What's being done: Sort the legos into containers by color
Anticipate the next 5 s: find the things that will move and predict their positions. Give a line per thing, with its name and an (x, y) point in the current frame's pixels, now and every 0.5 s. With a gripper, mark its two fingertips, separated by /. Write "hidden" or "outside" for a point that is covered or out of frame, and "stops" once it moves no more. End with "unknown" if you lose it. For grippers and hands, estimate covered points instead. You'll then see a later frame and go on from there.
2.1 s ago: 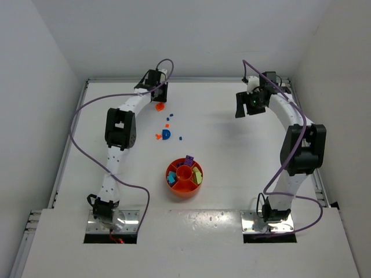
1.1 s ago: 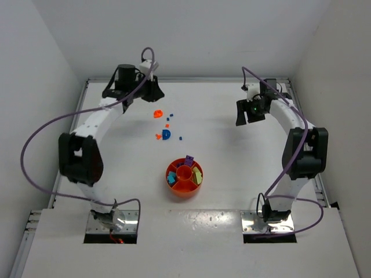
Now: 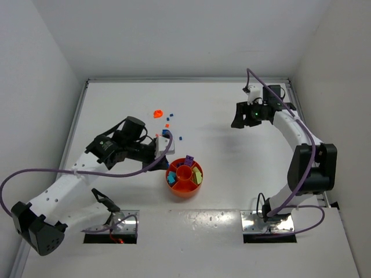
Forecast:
light blue lego brick: (167, 166) hidden hidden (172, 183) hidden hidden (171, 180) stops
robot's left gripper: (168, 165)/(168, 168) (179, 175)/(178, 178) (183, 182)/(183, 185) (184, 180)/(183, 183) (184, 186)/(182, 189) (185, 181)/(182, 190) (181, 134)/(183, 142) (161, 112)/(166, 115) (167, 129)/(172, 131) (163, 128)/(168, 129) (161, 131)/(166, 131)
robot's right gripper: (232, 126)/(242, 123) (231, 128)/(241, 126) (231, 128)/(241, 126) (231, 128)/(240, 125) (231, 128)/(240, 125) (230, 128)/(240, 125) (229, 125)/(238, 123) (210, 111)/(219, 107) (206, 123)/(215, 119) (210, 123)/(218, 120) (211, 124)/(220, 120)

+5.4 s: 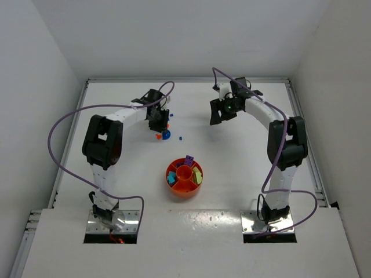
rounded blue lego: (166, 134) (166, 134) (166, 134) (167, 135) hidden hidden hidden hidden hidden (184, 188) hidden
robot's left gripper: (162, 132)/(167, 132) (162, 133)/(167, 134) (164, 134)/(167, 134) (162, 127)/(165, 128) (166, 150)/(169, 153) (175, 162)/(176, 166) (182, 182)/(183, 186) (184, 186)/(184, 190) (184, 184)/(184, 187) (184, 182)/(184, 186) (184, 179)/(186, 189)
robot's right gripper: (211, 124)/(220, 120) (211, 124)/(220, 120) (211, 124)/(220, 120) (213, 125)/(222, 121) (215, 128)/(225, 124) (217, 127)/(226, 122) (218, 126)/(228, 121) stops

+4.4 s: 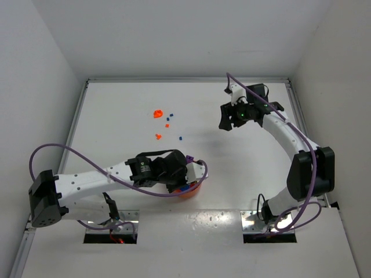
robot's left gripper: (184, 182)/(184, 186) (183, 179)/(185, 188) (190, 163)/(193, 172) (153, 107)/(170, 113) (125, 107)/(142, 105) (121, 109)/(138, 106) (121, 115)/(139, 111) stops
robot's right gripper: (220, 126)/(230, 121) (220, 126)/(230, 121) (219, 128)/(228, 123) (202, 118)/(209, 113) (185, 134)/(189, 130) (183, 138)/(190, 133) (176, 140)/(182, 136) (178, 138)/(183, 135) (179, 138)/(183, 136) (180, 138)/(183, 137) (182, 138)/(183, 138)

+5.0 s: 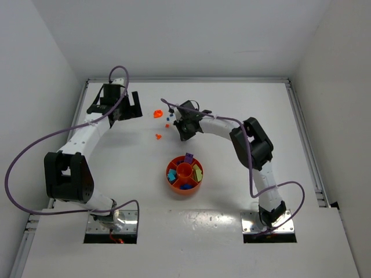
robot's left gripper: (122, 116)/(141, 112) (125, 116)/(143, 113) (130, 124)/(147, 124) (128, 128)/(146, 129) (126, 130)/(144, 131) (125, 130)/(144, 132) (125, 131)/(144, 133) (135, 125)/(150, 130) (155, 112)/(168, 116) (169, 112)/(178, 113) (166, 116)/(174, 117)
robot's right gripper: (183, 138)/(184, 138) (187, 123)/(188, 122) (195, 151)/(195, 150) (202, 163)/(202, 162) (191, 172)/(190, 171) (184, 182)/(184, 180) (187, 186)/(184, 178) (180, 169)/(179, 167) (191, 124)/(195, 120) (204, 118)/(209, 115) (208, 118)/(214, 115)

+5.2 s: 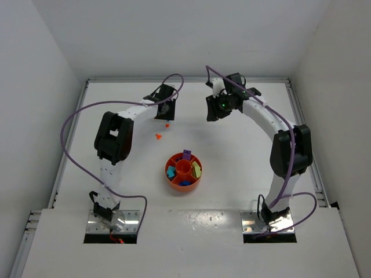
tiny orange lego: (167, 126) (167, 126) (167, 126) (167, 126) (167, 126) hidden hidden hidden (169, 134) hidden hidden
robot's left gripper: (163, 118)/(171, 119) (164, 118)/(170, 118) (165, 118)/(172, 118) (165, 118)/(171, 119) (164, 122)/(169, 122) (167, 123)/(168, 123) (171, 122)/(173, 122) (178, 139)/(179, 140) (178, 170)/(178, 172) (183, 170)/(184, 172) (188, 175)/(188, 176)
robot's right gripper: (208, 119)/(213, 117) (208, 120)/(213, 118) (208, 121)/(213, 119) (208, 120)/(213, 118) (207, 120)/(213, 118) (207, 120)/(213, 118) (208, 127)/(214, 125) (206, 128)/(212, 126) (213, 130)/(224, 124) (217, 136)/(231, 130) (216, 136)/(230, 131)

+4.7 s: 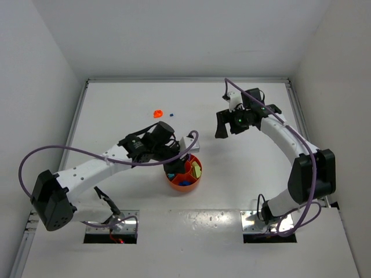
robot's left gripper: (185, 171)/(186, 172) (188, 175)/(188, 177) (187, 173)/(188, 179) (186, 155)/(190, 163) (176, 118)/(180, 121) (170, 110)/(175, 114) (173, 113)/(176, 117) (172, 111)/(176, 115) (172, 113)/(175, 116) (171, 113)/(174, 116) (170, 117)/(171, 118)

